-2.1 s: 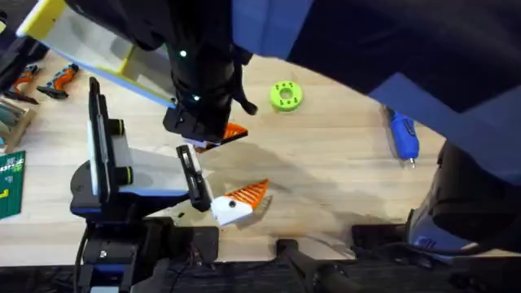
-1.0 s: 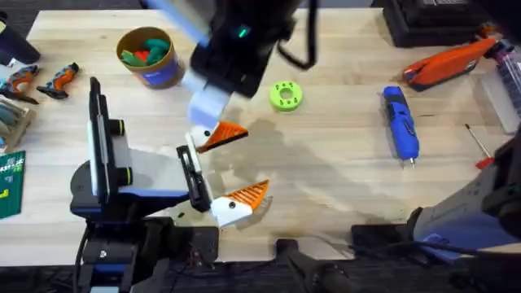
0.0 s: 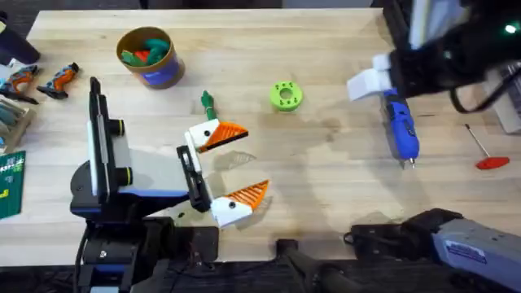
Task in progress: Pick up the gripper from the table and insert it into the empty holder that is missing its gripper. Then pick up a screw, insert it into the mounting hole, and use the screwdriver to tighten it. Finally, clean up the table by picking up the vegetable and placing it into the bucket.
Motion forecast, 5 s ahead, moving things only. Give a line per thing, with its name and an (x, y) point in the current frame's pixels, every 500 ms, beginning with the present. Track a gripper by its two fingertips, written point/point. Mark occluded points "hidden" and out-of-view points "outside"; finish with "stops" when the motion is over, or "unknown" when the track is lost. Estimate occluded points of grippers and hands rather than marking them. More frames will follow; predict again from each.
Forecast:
blue electric screwdriver: (401, 125) (401, 125) (401, 125) (401, 125) (401, 125) (401, 125) (401, 125) (401, 125) (401, 125) (400, 123) (397, 101)
robot's left gripper: (249, 136)/(269, 180) (249, 136)/(269, 180) (249, 136)/(269, 180) (254, 145)/(264, 169) (259, 157)/(259, 157) stops
robot's right gripper: (359, 93)/(400, 85) (400, 95)/(453, 97) (400, 96)/(451, 99) (399, 97)/(450, 99) (396, 91)/(447, 92) (388, 99)/(429, 99) (378, 110)/(413, 108) (374, 118)/(408, 116) (382, 114)/(413, 114) (398, 113)/(398, 113) (391, 99)/(391, 99)

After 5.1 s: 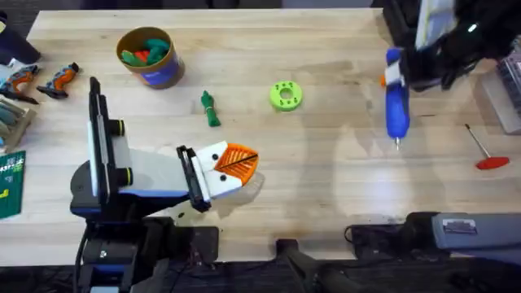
blue electric screwdriver: (396, 95) (392, 29) (381, 13) (366, 13) (351, 17) (339, 23) (296, 15) (243, 59) (202, 71) (197, 71) (194, 75)
robot's right gripper: (393, 83)/(393, 83) outside outside outside outside outside outside (221, 9)/(221, 9) (178, 54)/(178, 54) (172, 70)/(172, 70) (171, 76)/(171, 76)

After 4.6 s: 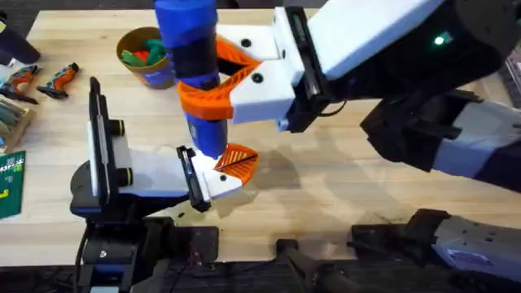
blue electric screwdriver: (196, 72) (194, 76) (192, 80) (191, 82) (191, 84) (160, 53) (247, 55) (361, 68) (367, 85) (361, 97) (361, 98)
robot's left gripper: (259, 157)/(259, 157) (259, 157)/(259, 157) (259, 157)/(259, 157) (259, 157)/(259, 157) (259, 157)/(259, 157) (259, 157)/(259, 157) (259, 157)/(259, 157) (259, 157)/(259, 157) (259, 157)/(259, 157) (258, 157)/(258, 157) (249, 135)/(268, 179)
robot's right gripper: (172, 72)/(172, 72) (171, 76)/(171, 76) (170, 78)/(170, 78) (170, 81)/(170, 81) (170, 86)/(170, 86) (120, 33)/(120, 33) (226, 36)/(226, 36) (343, 60)/(343, 60) (349, 81)/(349, 81) (345, 107)/(349, 79) (346, 77)/(366, 41)

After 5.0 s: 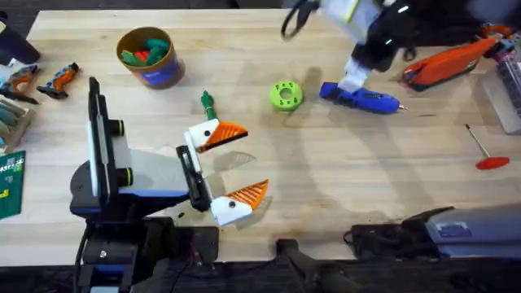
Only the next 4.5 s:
green toy asparagus bundle: (210, 108) (210, 108) (210, 108) (210, 108) (210, 108) (210, 108) (205, 103) (180, 77) (155, 50) (134, 29)
robot's left gripper: (249, 135)/(268, 179) (238, 123)/(264, 160) (189, 100)/(230, 116) (174, 98)/(216, 99) (173, 101)/(214, 96) (187, 104)/(222, 93) (199, 116)/(226, 105) (214, 108)/(214, 108) (190, 65)/(190, 65) (130, 18)/(130, 18)
robot's right gripper: (346, 77)/(366, 41) (378, 26)/(434, 1) (399, 68)/(457, 57) (383, 106)/(433, 99) stops

